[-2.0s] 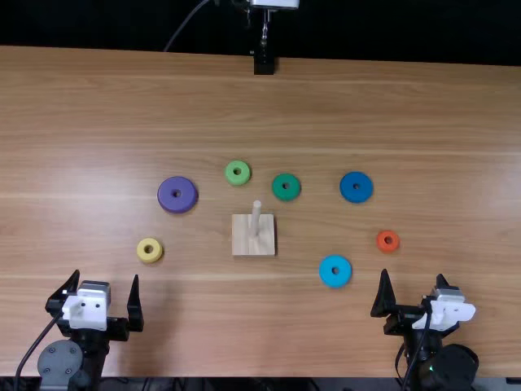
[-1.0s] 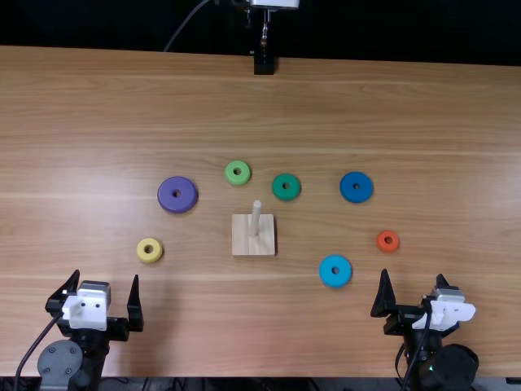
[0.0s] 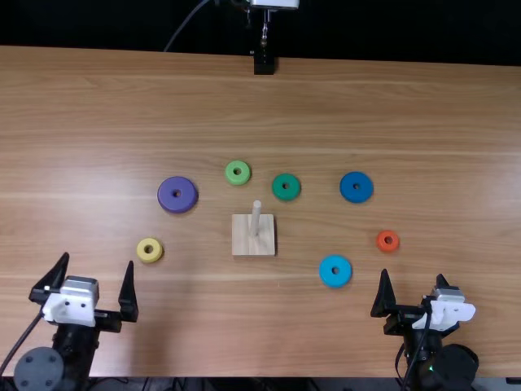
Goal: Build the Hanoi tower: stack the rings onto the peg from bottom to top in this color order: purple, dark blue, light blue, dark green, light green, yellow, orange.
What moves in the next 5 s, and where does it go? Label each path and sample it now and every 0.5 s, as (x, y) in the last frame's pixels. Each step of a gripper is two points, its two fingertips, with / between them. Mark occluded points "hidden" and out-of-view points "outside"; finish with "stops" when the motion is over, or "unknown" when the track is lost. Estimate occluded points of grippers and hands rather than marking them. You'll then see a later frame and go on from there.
purple ring: (177, 195) (177, 195) (177, 195) (177, 195) hidden hidden (177, 195) (177, 194) (181, 191) (179, 183) (175, 184)
robot's left gripper: (67, 253)/(129, 260) (47, 219)/(115, 225) (89, 190)/(150, 194) (107, 195)/(162, 197) (143, 184)/(192, 190) (150, 185)/(197, 191) (152, 188)/(198, 194) (153, 189)/(199, 194) (163, 185)/(201, 190) (163, 181)/(202, 185) (145, 195)/(186, 204)

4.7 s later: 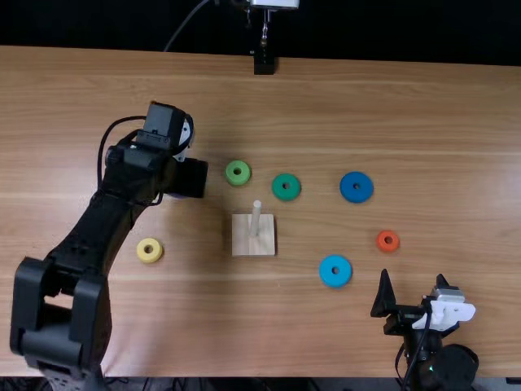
purple ring: (177, 179) (173, 189) (168, 197) hidden hidden hidden (255, 202) (257, 206) (256, 221) (256, 232) (256, 232)
robot's left gripper: (158, 171)/(198, 176) (139, 193)/(182, 204) (157, 183)/(202, 197) (192, 183)/(238, 197) (217, 189)/(262, 204) (231, 185)/(276, 201) (236, 188)/(280, 205) (238, 192)/(282, 206) (244, 200)/(294, 214) (222, 171)/(274, 179) (151, 129)/(208, 126)

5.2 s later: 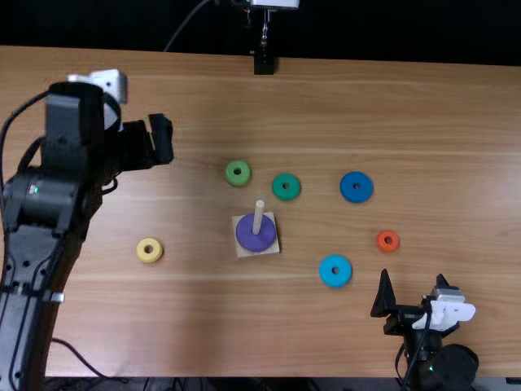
robot's left gripper: (111, 126)/(168, 118) (69, 152)/(132, 155) (66, 239)/(127, 241) (77, 265)/(132, 265) (75, 268)/(131, 269) (77, 276)/(132, 276) stops
robot's right gripper: (386, 271)/(439, 275) (386, 271)/(439, 275) (386, 271)/(439, 275) (386, 271)/(439, 275) (386, 271)/(439, 275) (386, 271)/(439, 275) (386, 271)/(439, 275) (386, 271)/(439, 275) (411, 253)/(473, 257) (404, 182)/(467, 183) (352, 190)/(405, 187)

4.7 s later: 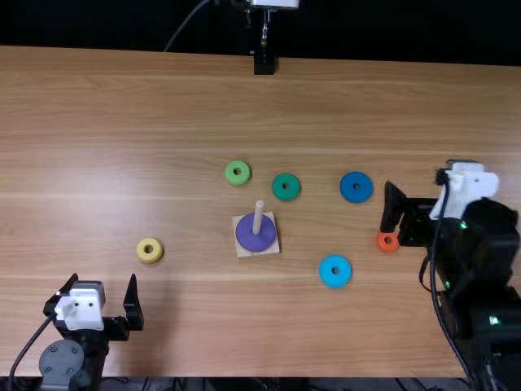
robot's right gripper: (387, 181)/(446, 181) (345, 183)/(396, 183) (333, 183)/(379, 185) (330, 174)/(375, 176) (341, 176)/(386, 180) (339, 180)/(384, 184) (340, 183)/(382, 188) (345, 184)/(377, 187) (341, 180)/(374, 182) (322, 195)/(357, 189) (275, 198)/(312, 183)

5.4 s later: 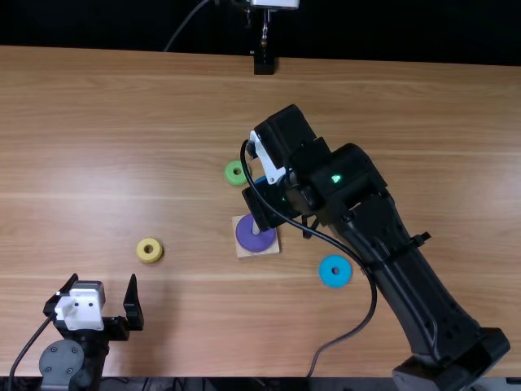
dark blue ring: (269, 194) (270, 193) (266, 194) hidden hidden hidden (256, 231) stops
robot's right gripper: (253, 204)/(289, 186) (252, 204)/(289, 185) (250, 205)/(286, 186) (245, 208)/(280, 189) (240, 211)/(275, 194) (240, 215)/(275, 198) (235, 225)/(276, 205) (218, 199)/(264, 178) (250, 163)/(304, 145) (315, 135)/(374, 129) (326, 208)/(380, 201)

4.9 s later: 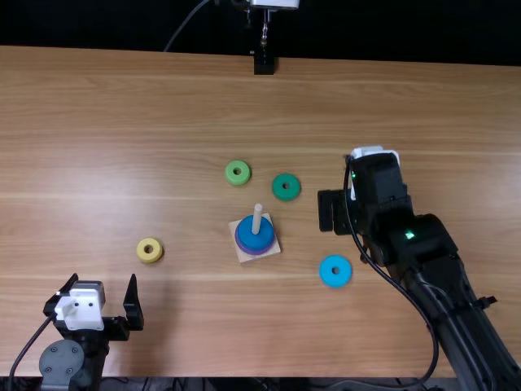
robot's right gripper: (326, 198)/(380, 192) (323, 248)/(373, 240) (311, 263)/(358, 261) (309, 270)/(356, 268) (310, 273)/(354, 271) (316, 273)/(347, 272) (317, 268)/(348, 266) (310, 252)/(343, 247) (297, 233)/(332, 223) (266, 213)/(301, 200) (245, 213)/(280, 199)

